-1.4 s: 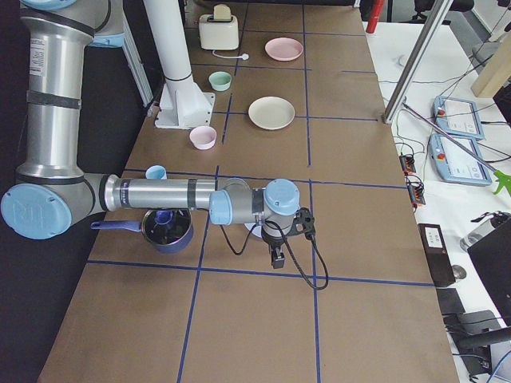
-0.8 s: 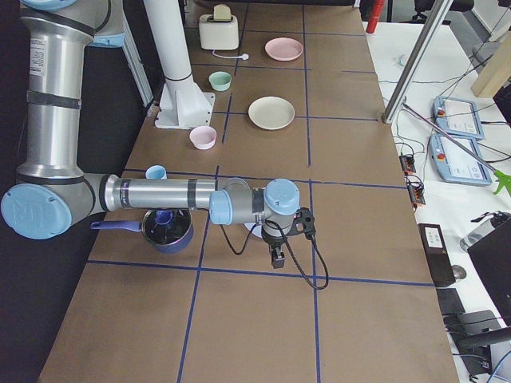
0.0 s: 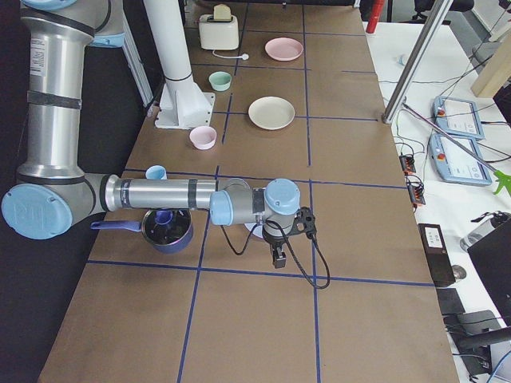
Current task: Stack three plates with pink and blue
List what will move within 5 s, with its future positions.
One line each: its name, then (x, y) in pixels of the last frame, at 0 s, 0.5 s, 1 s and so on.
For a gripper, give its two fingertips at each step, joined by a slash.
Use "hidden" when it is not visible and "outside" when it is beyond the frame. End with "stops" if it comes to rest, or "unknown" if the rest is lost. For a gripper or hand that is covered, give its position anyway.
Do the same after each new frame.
pink plate: (283, 49) (283, 49) (283, 49) (283, 50) (282, 58) (281, 75) (280, 92) (273, 107) (272, 109) stops
robot's left gripper: (285, 10)/(281, 16) (283, 34)/(282, 40) (281, 43)/(280, 48) (281, 48)/(281, 49) (283, 49)/(283, 49) (293, 54)/(294, 54) (280, 79)/(280, 79) (271, 94)/(271, 94) (272, 93)/(274, 96) (278, 67)/(278, 74) (284, 28)/(280, 35)

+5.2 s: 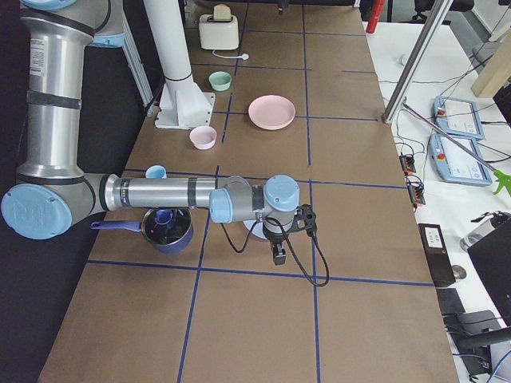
blue plate: (271, 212) (271, 212) (271, 212) (271, 212) (271, 210) (271, 209) (282, 186) (290, 151) (293, 108) (286, 105) (277, 108)
robot's left gripper: (282, 15)/(278, 21) outside/(264, 5) stops
robot's right gripper: (271, 233)/(277, 259) (272, 229)/(276, 255) (270, 230)/(270, 255) (270, 227)/(269, 250) (269, 227)/(269, 246) (270, 234)/(270, 236) (277, 217)/(277, 219) (296, 162)/(296, 163) (293, 121)/(292, 122) (276, 119)/(276, 120) (272, 117)/(271, 123)

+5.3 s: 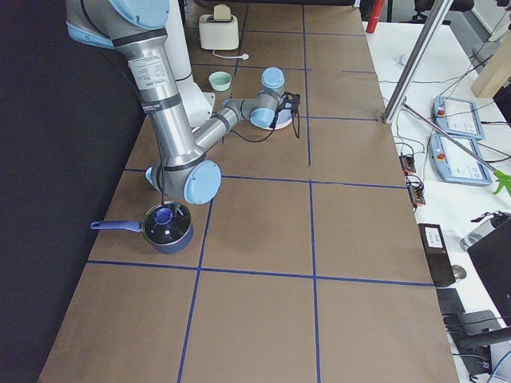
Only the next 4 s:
robot's right gripper: (277, 112)/(274, 126) (291, 126)/(290, 143) (301, 180)/(305, 201) (280, 240)/(287, 266) (268, 250)/(272, 279) stops

